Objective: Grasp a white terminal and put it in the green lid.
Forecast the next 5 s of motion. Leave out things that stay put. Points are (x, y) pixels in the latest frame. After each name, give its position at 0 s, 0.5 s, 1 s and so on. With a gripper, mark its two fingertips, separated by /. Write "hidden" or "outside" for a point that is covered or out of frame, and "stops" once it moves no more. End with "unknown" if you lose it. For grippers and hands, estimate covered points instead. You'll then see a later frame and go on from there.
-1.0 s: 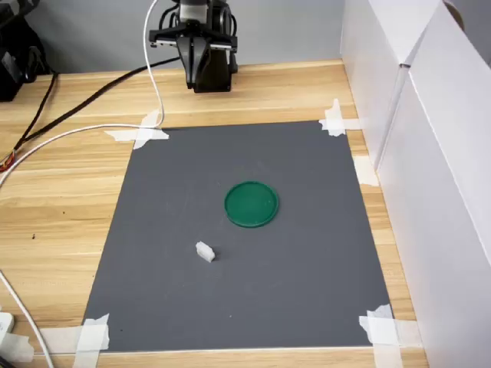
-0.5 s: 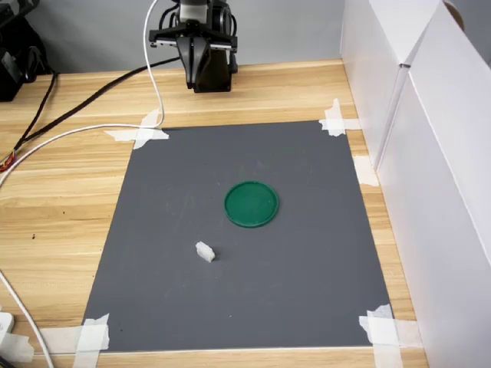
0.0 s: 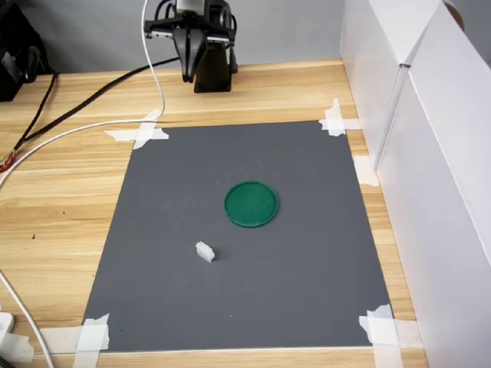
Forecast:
gripper: (190, 85)/(190, 85) (172, 91)/(172, 91) (150, 110)/(150, 110) (142, 144)/(142, 144) (146, 154)/(146, 154) (171, 172)/(162, 178) (197, 169)/(151, 205) (214, 181)/(171, 221) (213, 204)/(174, 242) (221, 215)/(186, 253) (223, 229)/(190, 266)

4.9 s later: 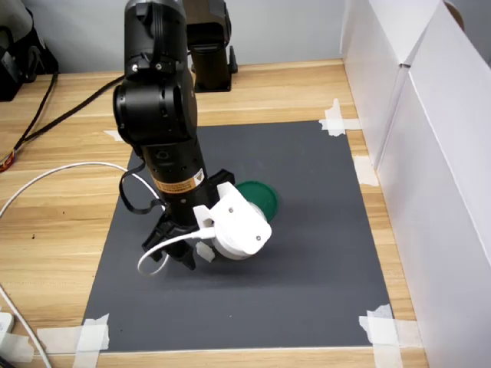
white terminal: (205, 251) (205, 251) (208, 245) (217, 230) (236, 192) (248, 187) (251, 193) (249, 194) (247, 194) stops
gripper: (222, 227)/(189, 264) (222, 232)/(190, 269) (214, 240)/(198, 258) (212, 235)/(206, 241) (241, 182)/(237, 187) (244, 183)/(241, 187) (249, 187)/(246, 193) (262, 185)/(245, 211) (275, 147)/(270, 150) (195, 10)/(195, 10) (157, 19)/(157, 19)

